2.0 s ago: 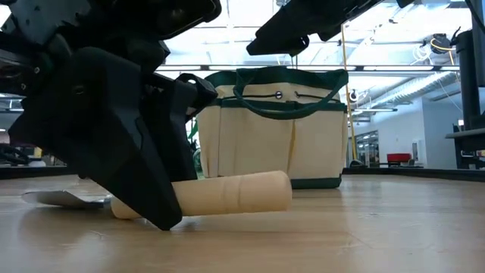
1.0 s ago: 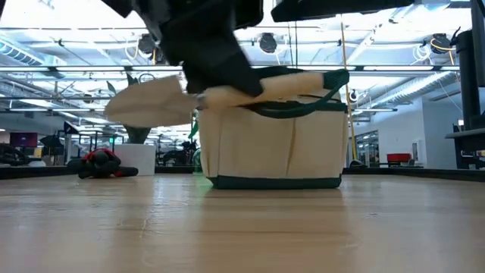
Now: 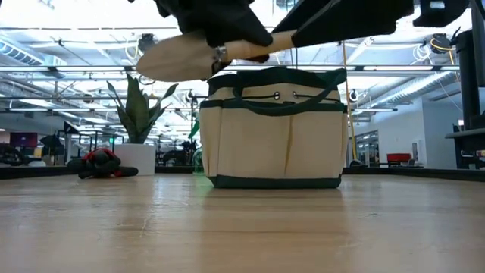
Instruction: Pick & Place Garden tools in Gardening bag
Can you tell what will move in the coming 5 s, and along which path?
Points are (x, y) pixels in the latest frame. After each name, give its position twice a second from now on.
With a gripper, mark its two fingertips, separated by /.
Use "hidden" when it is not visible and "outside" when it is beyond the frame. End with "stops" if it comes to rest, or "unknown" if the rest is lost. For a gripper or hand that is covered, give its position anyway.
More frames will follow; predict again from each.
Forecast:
wide trowel with wooden handle: (226, 55) (231, 59) (231, 61) (231, 62) (230, 63) (230, 61) (231, 54) (242, 47) hidden hidden hidden
robot's left gripper: (268, 58)/(270, 46) (273, 62)/(275, 52) (273, 64)/(275, 53) (272, 64)/(274, 53) (271, 64)/(272, 53) (273, 67)/(272, 49) (266, 23)/outside (210, 9)/outside (209, 34)/(196, 24) (229, 81)/(218, 82) (227, 91)/(220, 93)
robot's right gripper: (298, 43)/(278, 40) (279, 59)/(273, 56) (277, 62)/(273, 59) (279, 58)/(274, 56) (279, 55)/(274, 53) (283, 55)/(276, 53) (281, 52)/(276, 53) (280, 14)/(278, 17) (293, 68)/(292, 69) (285, 82)/(285, 85) (282, 106)/(281, 108)

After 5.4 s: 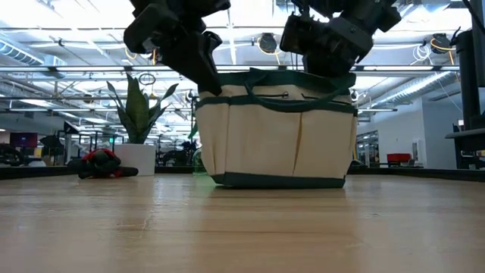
robot's left gripper: (223, 93)/(221, 94) (220, 95)/(220, 95) (218, 96)/(218, 96) (217, 97)/(216, 97) (218, 97)/(215, 98) (218, 93)/(209, 95) (221, 85)/(213, 90) (221, 73)/(213, 77) (223, 75)/(217, 79) (225, 79)/(219, 83) (221, 82)/(216, 85)
robot's right gripper: (295, 115)/(293, 117) (305, 122)/(302, 125) (305, 123)/(299, 128) (298, 110)/(291, 116) (294, 65)/(290, 78) (344, 2)/(333, 35) outside outside outside outside outside

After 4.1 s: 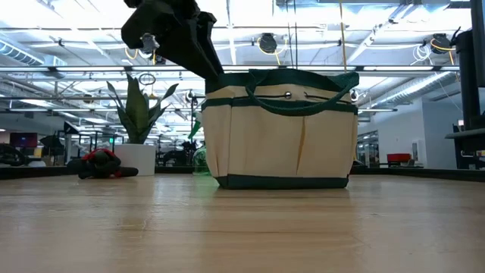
narrow trowel with wooden handle: hidden hidden hidden (455, 82) (398, 62) (340, 40) (289, 16) (279, 3) (274, 2) (269, 2) (267, 2)
robot's left gripper: (224, 76)/(218, 80) (224, 79)/(219, 83) (220, 82)/(215, 86) (220, 82)/(215, 85) (219, 78)/(213, 80) (236, 55)/(236, 53) (250, 38)/(255, 30) (265, 13)/(273, 4) (264, 11)/(273, 2) (266, 16)/(275, 8) (273, 10)/(281, 1)
robot's right gripper: outside outside outside outside (403, 29)/(400, 42) (340, 56)/(339, 63) (284, 21)/(285, 25) outside outside outside outside

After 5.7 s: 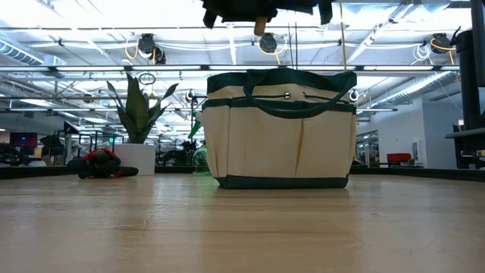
narrow trowel with wooden handle: (264, 3) (263, 8) (262, 19) (263, 33) (263, 47) (264, 60) hidden hidden hidden hidden hidden
beige and green gardening bag: (280, 130) (280, 130) (280, 130) (280, 130) (279, 130) (279, 130) (272, 128) (264, 125) stops
robot's left gripper: (272, 17)/(276, 14) (265, 33)/(268, 31) (261, 49)/(263, 45) (254, 58)/(254, 52) (261, 64)/(261, 58) (247, 98)/(246, 94) (229, 122)/(228, 118) (221, 121)/(218, 116) (221, 126)/(219, 121) (224, 124)/(221, 120) (236, 120)/(231, 114)
robot's right gripper: outside/(265, 3) (263, 11)/(271, 24) (272, 36)/(282, 49) (284, 33)/(291, 47) (285, 30)/(292, 45) (285, 30)/(292, 45) (286, 31)/(293, 46) (282, 40)/(290, 52) (289, 66)/(297, 72) (291, 72)/(294, 77) (294, 73)/(293, 77)

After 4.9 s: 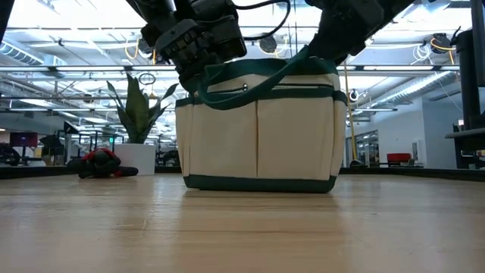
robot's left gripper: (235, 120)/(231, 114) (237, 123)/(232, 117) (242, 119)/(237, 114) (241, 119)/(237, 113) (241, 118)/(238, 112) (238, 76)/(233, 68) (199, 42)/(194, 33) (107, 63)/(95, 52) (34, 39)/(1, 22) outside outside
robot's right gripper: (294, 73)/(293, 77) (293, 72)/(293, 77) (293, 72)/(293, 77) (293, 72)/(293, 77) (293, 72)/(293, 77) (293, 72)/(293, 77) (294, 85)/(294, 90) (287, 74)/(288, 81) (286, 72)/(287, 79) (285, 71)/(287, 79) (282, 65)/(284, 74)

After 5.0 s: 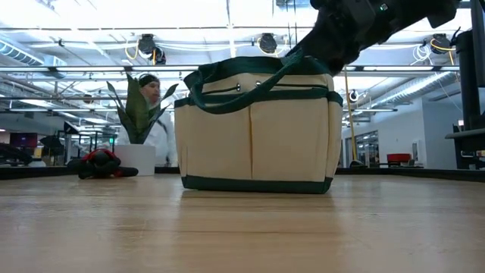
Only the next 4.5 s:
pruning shears with black cord: hidden hidden hidden hidden hidden (45, 87) (99, 48) (154, 9) (183, 8) (214, 4)
robot's left gripper: outside outside outside outside outside (47, 119)/(35, 122) (140, 54)/(135, 56) outside outside outside

